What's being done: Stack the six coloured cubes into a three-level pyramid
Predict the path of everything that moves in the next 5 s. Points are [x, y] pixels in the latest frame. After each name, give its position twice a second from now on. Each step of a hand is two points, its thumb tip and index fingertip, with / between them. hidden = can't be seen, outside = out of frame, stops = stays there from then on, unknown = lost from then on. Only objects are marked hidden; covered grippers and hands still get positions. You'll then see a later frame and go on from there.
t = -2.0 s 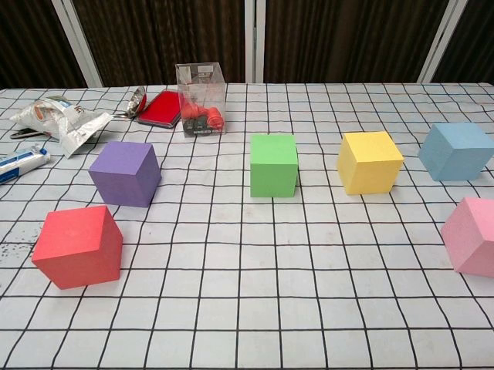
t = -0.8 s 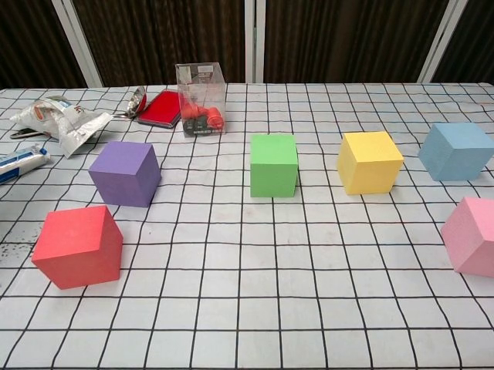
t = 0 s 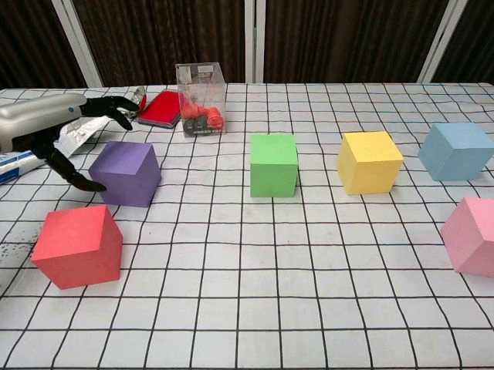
purple cube: [126, 173] [127, 175] [149, 163] [186, 165] [211, 163] [220, 163] [223, 165] stops
left robot hand: [105, 189]/[130, 129] [119, 190]/[134, 145] [146, 176]/[152, 132] [188, 178]/[186, 134] [215, 176]/[211, 133] [225, 175]/[220, 133] [229, 177]/[223, 135] [230, 177]/[224, 136] [231, 177]/[225, 137] [231, 179]/[227, 138] [230, 182]/[232, 136]

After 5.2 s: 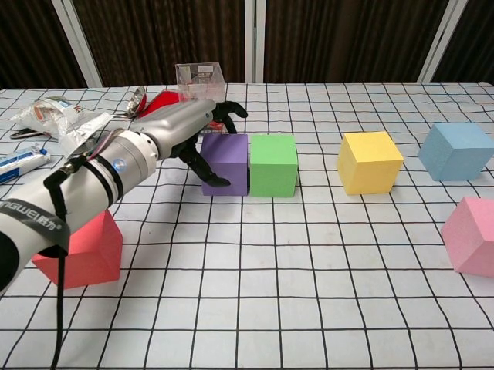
yellow cube: [369, 163] [369, 163] [369, 163] [369, 163] [360, 160] [344, 159] [329, 161] [322, 163] [320, 165] [318, 166] [316, 166]
left robot hand: [229, 183]/[234, 134] [116, 146]/[128, 82] outside outside outside outside outside outside outside outside outside
right robot hand: outside outside [440, 162]/[391, 93] [398, 177]/[366, 128] [378, 168]/[364, 130] [361, 167]/[350, 129] [344, 170]/[336, 131] [337, 172]/[328, 133] [333, 174]/[326, 135] [330, 176]/[323, 136] [328, 177]/[321, 136]

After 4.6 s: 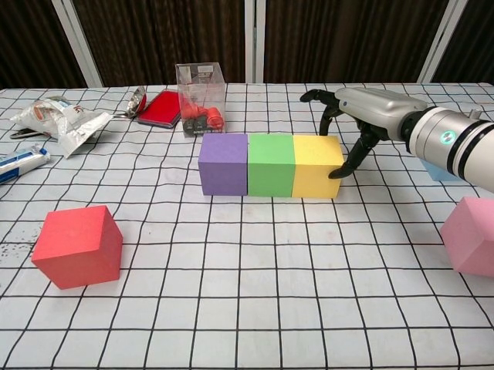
purple cube: [224, 164] [222, 164] [222, 164] [220, 165] [217, 166] [217, 166] [217, 166] [215, 166] stops
green cube: [271, 165] [269, 165] [269, 165] [267, 166] [264, 166] [264, 166] [264, 166] [262, 167] stops
yellow cube: [317, 166] [316, 166] [315, 166] [314, 166] [312, 166] [312, 166] [312, 166] [309, 166] stops
right robot hand: [329, 177]/[323, 136] [327, 177]/[320, 136] [327, 177]/[320, 136] [325, 178]/[313, 134] [325, 180]/[302, 117] [349, 150]/[328, 79] [348, 139]/[333, 74] [332, 146]/[320, 88] [336, 135]/[323, 74] [380, 79]/[370, 24] [427, 42]/[423, 0]

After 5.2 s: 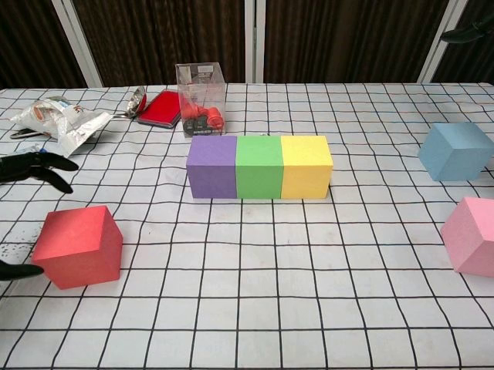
red cube: [79, 247] [79, 247] [81, 245] [61, 162] [129, 115] [178, 118] [192, 125] [198, 127] [203, 128] stops
left robot hand: [42, 270]/[71, 192] [56, 269]/[75, 190] [69, 263]/[74, 204] [48, 175]/[47, 123] [111, 119]/[122, 74] [165, 121]/[175, 82] [183, 129]/[189, 91] [190, 132]/[194, 94] [195, 134]/[200, 95] [193, 128]/[209, 82] [59, 126]/[83, 62]
right robot hand: [442, 36]/[440, 0] [444, 43]/[443, 0] [449, 51]/[448, 0] [460, 49]/[460, 0] [469, 35]/[471, 0] [479, 34]/[480, 0] [481, 42]/[484, 0] [484, 50]/[489, 0] [486, 57]/[492, 0] [487, 57]/[492, 0] [446, 55]/[444, 0]

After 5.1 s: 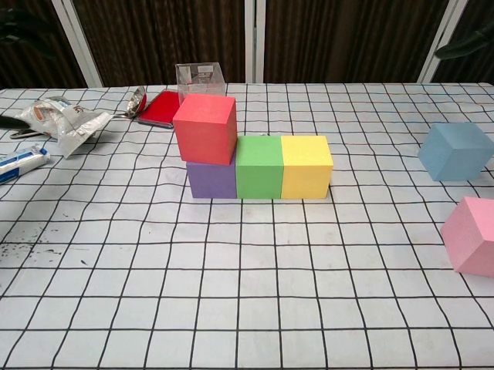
red cube: [205, 129] [205, 129] [205, 129] [205, 128] [205, 127] [209, 113] [227, 117] [235, 122] [229, 126] stops
right robot hand: [436, 54]/[432, 0] [293, 92]/[285, 25] [212, 135]/[209, 72] [208, 142]/[211, 89] [204, 136]/[214, 93] [210, 120]/[217, 78] [231, 124]/[232, 82] [239, 130]/[237, 88] [234, 134]/[230, 92] [232, 138]/[229, 96] [233, 138]/[231, 97]

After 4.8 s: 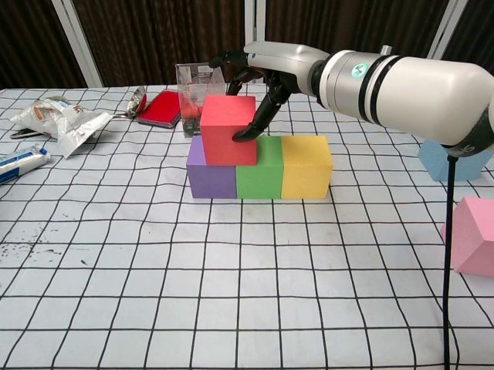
pink cube: [482, 237] [482, 237] [482, 237] [482, 237] [482, 237] [482, 237] [482, 237] [482, 237] [481, 232] [463, 200] [389, 130]
right robot hand: [233, 139]/[231, 97] [234, 138]/[232, 97] [233, 139]/[232, 98] [233, 139]/[232, 99] [232, 135]/[222, 89] [301, 101]/[279, 34] [492, 166]/[465, 104] outside outside outside [394, 121]/[374, 76]

